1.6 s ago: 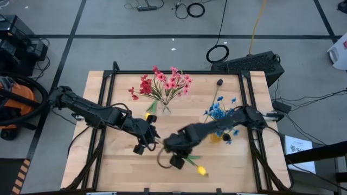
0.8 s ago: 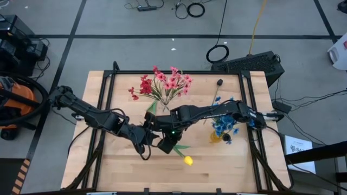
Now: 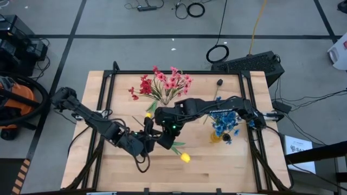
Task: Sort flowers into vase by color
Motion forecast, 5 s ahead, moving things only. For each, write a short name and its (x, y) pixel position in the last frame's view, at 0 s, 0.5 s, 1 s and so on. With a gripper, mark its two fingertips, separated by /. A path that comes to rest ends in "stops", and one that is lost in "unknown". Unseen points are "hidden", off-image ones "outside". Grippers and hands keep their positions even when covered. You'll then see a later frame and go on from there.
yellow tulip: (164, 142) (163, 142) (163, 141) (159, 136) (158, 129) (151, 110) (140, 102) (146, 109) (149, 111) stops
robot's left gripper: (163, 133)/(162, 137) (163, 133)/(162, 134) (162, 133)/(162, 134) (157, 130)/(157, 130) (150, 130)/(150, 130) (149, 117)/(149, 117) (142, 116)/(142, 116) (150, 124)/(150, 124) (150, 125)/(150, 125) (151, 125)/(151, 125) (153, 126)/(152, 129)
robot's right gripper: (165, 142)/(165, 142) (166, 141)/(166, 141) (165, 139)/(165, 139) (164, 138)/(167, 135) (171, 138)/(174, 133) (168, 149)/(170, 143) (146, 128)/(149, 122) (141, 122)/(144, 116) (143, 119)/(145, 116) (144, 119)/(144, 118) (146, 121)/(146, 121)

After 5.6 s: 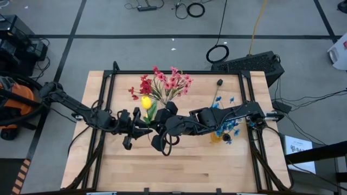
yellow tulip: (149, 113) (150, 111) (151, 109) (152, 106) (157, 101) (161, 96) (170, 93) (172, 96) (170, 92) stops
pink flower sprig: (172, 85) (172, 85) (172, 85) (172, 85) (173, 84) (173, 84) (169, 80) (167, 80) stops
robot's left gripper: (154, 127)/(153, 131) (154, 128)/(154, 128) (155, 125)/(155, 125) (158, 118)/(158, 118) (167, 103)/(167, 103) (168, 94)/(169, 94) (171, 97)/(172, 98) (170, 97)/(172, 99) (167, 95)/(169, 97) (165, 102)/(167, 104) (164, 107)/(166, 109)
robot's right gripper: (148, 122)/(148, 122) (150, 122)/(150, 122) (161, 118)/(164, 114) (199, 105)/(201, 102) (221, 99)/(223, 95) (225, 103)/(227, 100) (227, 105)/(227, 102) (227, 105)/(227, 102) (227, 105)/(227, 102) (227, 105)/(227, 101) (230, 98)/(231, 95)

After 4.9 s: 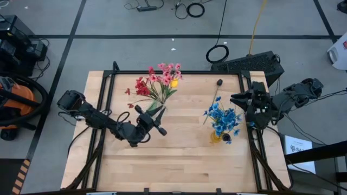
black tulip: (214, 97) (214, 97) (214, 97) (214, 97) (214, 97) (214, 97) (214, 97) (215, 95) (220, 88) (242, 72) (258, 69)
robot's left gripper: (163, 106)/(166, 108) (174, 119)/(175, 121) (170, 124)/(171, 126) (162, 128)/(163, 130) (156, 130)/(156, 133) (150, 129)/(151, 131) (147, 130)/(147, 133) (147, 131)/(147, 133) (147, 130)/(147, 133) (149, 131)/(150, 133) (153, 129)/(154, 131)
robot's right gripper: (230, 100)/(231, 96) (226, 96)/(228, 93) (221, 80)/(223, 78) (217, 70)/(218, 70) (213, 73)/(218, 73) (213, 86)/(219, 88) (214, 90)/(217, 92) (215, 95)/(215, 95) (218, 79)/(218, 79) (238, 63)/(238, 63) (263, 64)/(263, 64)

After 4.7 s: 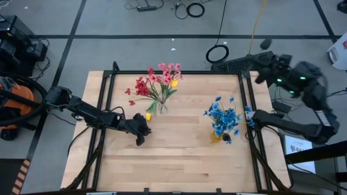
black tulip: (251, 66) (262, 70) (267, 78) (264, 88) (260, 99) (256, 106) (251, 102) (246, 99) (242, 96) (241, 98) (237, 100)
robot's left gripper: (151, 131)/(152, 133) (153, 129)/(154, 131) (155, 127)/(155, 129) (156, 125)/(156, 127) (156, 124)/(156, 126) (156, 124)/(156, 126) (156, 124)/(156, 127) (156, 125)/(156, 127) (156, 121)/(157, 123) stops
robot's right gripper: (250, 60)/(250, 60) (261, 67)/(261, 67) (268, 71)/(268, 71) (275, 85)/(275, 85) (263, 103)/(263, 103) (256, 100)/(256, 100) (256, 93)/(256, 93) (251, 86)/(251, 86) (237, 93)/(237, 93) (239, 95)/(239, 95) (236, 96)/(236, 96)

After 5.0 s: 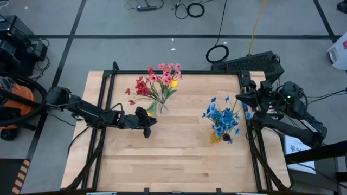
black tulip: (237, 100) (234, 102) (230, 103) (229, 105) (227, 106) (223, 110) (223, 110) (222, 113) (220, 116) (220, 119) (221, 119)
blue flower sprig: (222, 119) (221, 119) (221, 120) (220, 121) (219, 123) (218, 128) (216, 127) (216, 127) (216, 128) (218, 130) (221, 130)
black tulip: (224, 137) (224, 137) (224, 137) (226, 138) (227, 138) (231, 142) (233, 139) (233, 138) (234, 138) (236, 137) (237, 136)
robot's right gripper: (236, 96)/(236, 96) (232, 98)/(232, 98) (228, 102)/(228, 102) (225, 102)/(225, 102) (225, 103)/(225, 103) (220, 107)/(220, 107) (220, 107)/(220, 107) (220, 111)/(220, 111) (219, 115)/(219, 115) (220, 119)/(220, 119) (221, 119)/(220, 117)

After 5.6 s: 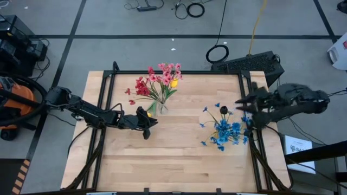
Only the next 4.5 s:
yellow tulip: (154, 104) (154, 104) (154, 104) (154, 104) (154, 104) (154, 104) (154, 105) (153, 114) (151, 132) (146, 153)
red flower sprig: (144, 93) (144, 93) (144, 93) (144, 93) (144, 93) (144, 93) (144, 93) (145, 95) (146, 99) (147, 101)
robot's left gripper: (157, 121)/(158, 123) (157, 121)/(158, 123) (148, 116)/(149, 118) (148, 109)/(150, 110) (150, 112)/(151, 114) (150, 112)/(152, 113) (152, 110)/(155, 113) (153, 118)/(156, 120) (149, 145)/(149, 146) (134, 166)/(135, 167)
robot's right gripper: (235, 109)/(234, 104) (247, 91)/(248, 89) (250, 94)/(250, 94) (246, 94)/(246, 94) (242, 93)/(242, 93) (242, 91)/(242, 91) (242, 92)/(242, 92) (241, 96)/(241, 96) (241, 99)/(241, 99) (243, 92)/(243, 92)

